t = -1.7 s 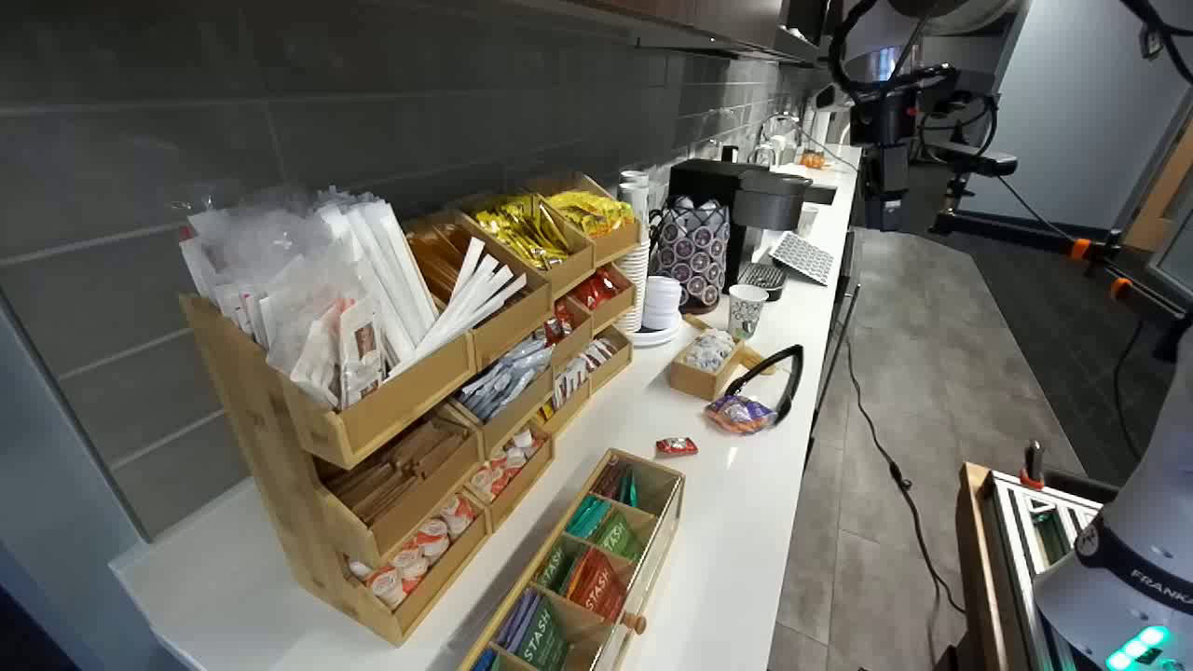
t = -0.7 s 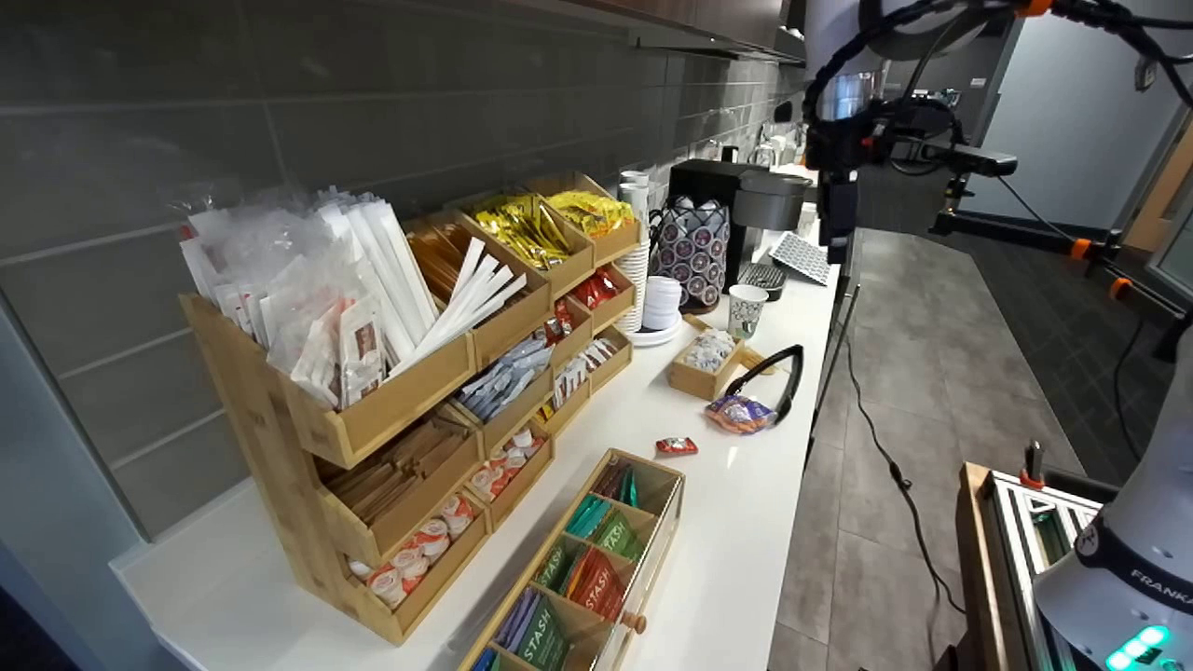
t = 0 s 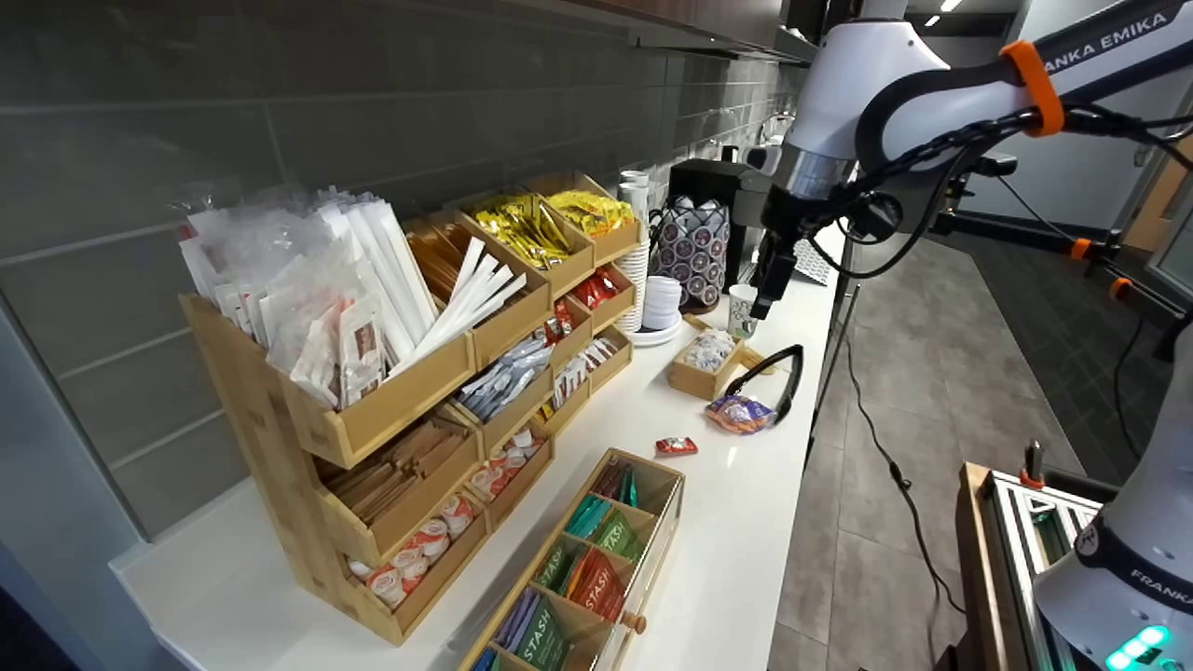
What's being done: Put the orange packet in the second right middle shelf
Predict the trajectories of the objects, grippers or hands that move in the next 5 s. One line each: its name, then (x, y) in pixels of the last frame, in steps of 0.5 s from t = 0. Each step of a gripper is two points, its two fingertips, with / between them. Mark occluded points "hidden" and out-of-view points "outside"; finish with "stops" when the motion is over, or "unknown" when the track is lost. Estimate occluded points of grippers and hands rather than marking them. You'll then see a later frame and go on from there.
orange packet: (675, 447) (675, 447) (675, 447) (675, 447) (675, 447) (675, 447) (675, 447) (675, 447) (678, 447) (679, 446) (670, 415)
gripper: (756, 287)/(757, 316) (755, 291)/(756, 320) (692, 314)/(695, 349) (651, 360)/(659, 395) (644, 402)/(655, 436) (652, 422)/(663, 455) (659, 430)/(668, 457) (659, 432)/(668, 457) (661, 444)/(664, 455) (661, 448)/(662, 449) (653, 421)/(653, 421)

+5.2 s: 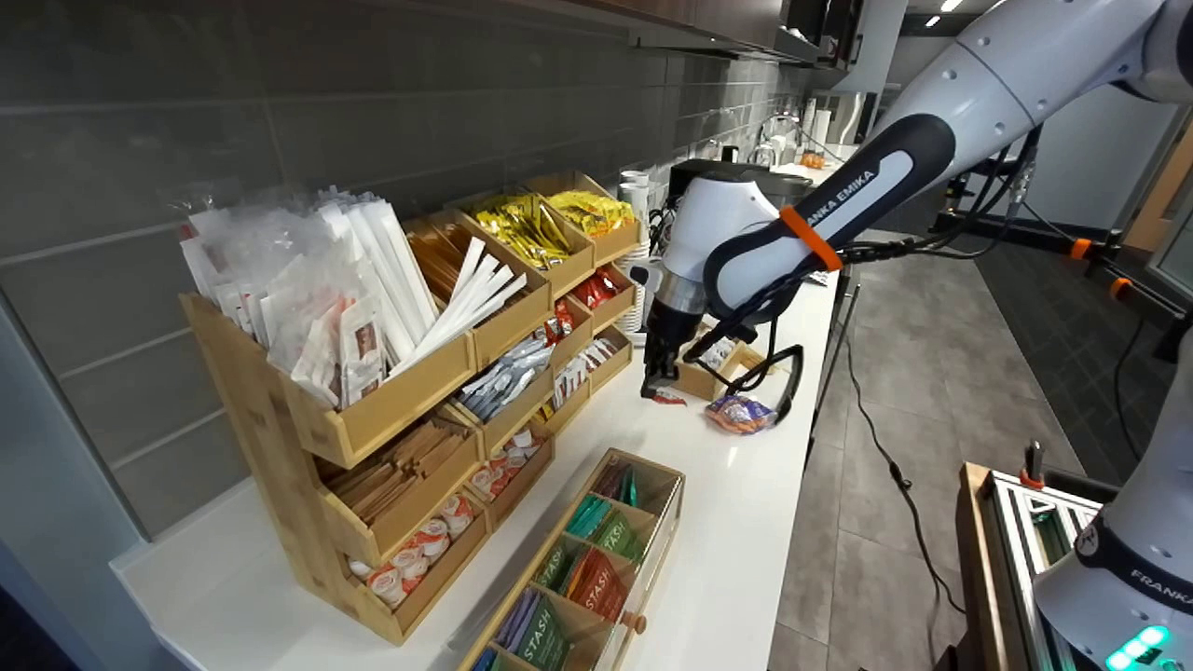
orange packet: (665, 397) (649, 356) (634, 323) (621, 319) (602, 318) (581, 317) (572, 318) (565, 322) stops
gripper: (647, 397)/(647, 397) (636, 335)/(636, 335) (622, 313)/(622, 313) (604, 314)/(604, 314) (587, 317)/(587, 318) (574, 319)/(574, 319) (569, 319)/(569, 320) (561, 318)/(561, 319) (558, 312)/(558, 312) (546, 317)/(546, 317) (539, 323)/(539, 323)

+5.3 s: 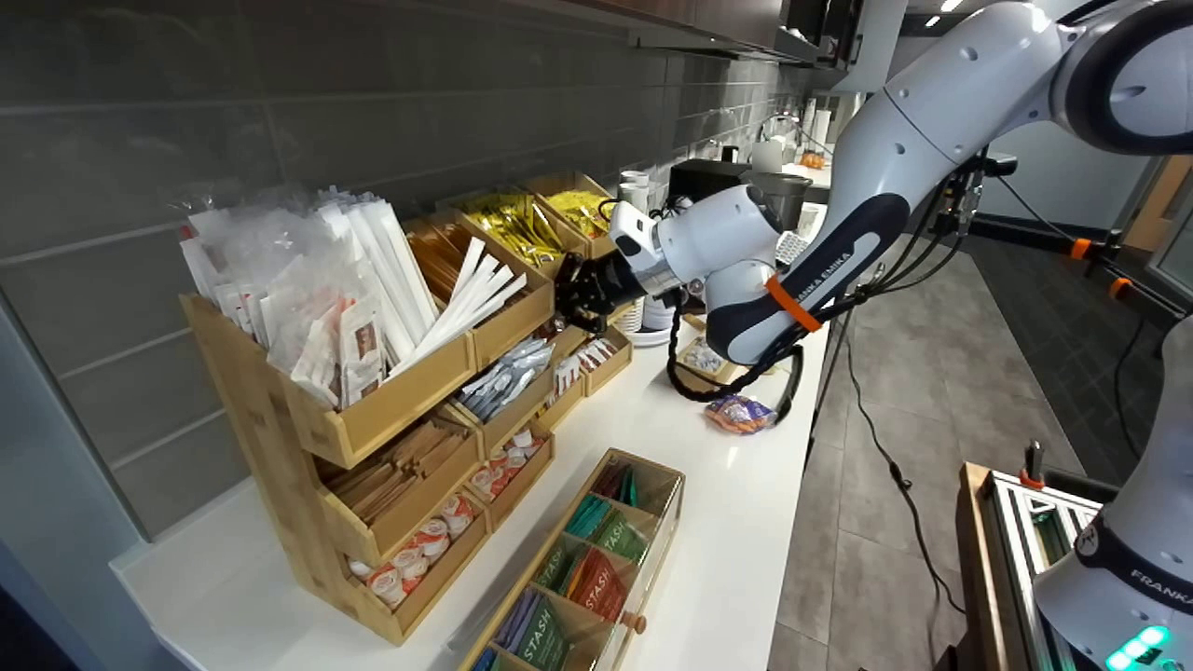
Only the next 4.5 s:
gripper: (541, 314)/(542, 314) (538, 311)/(538, 312) (534, 315)/(534, 315) (535, 319)/(537, 328) (538, 303)/(543, 342) (544, 303)/(551, 354) (565, 287)/(566, 332) (581, 300)/(576, 340) (600, 308)/(588, 343) (625, 304)/(606, 334)

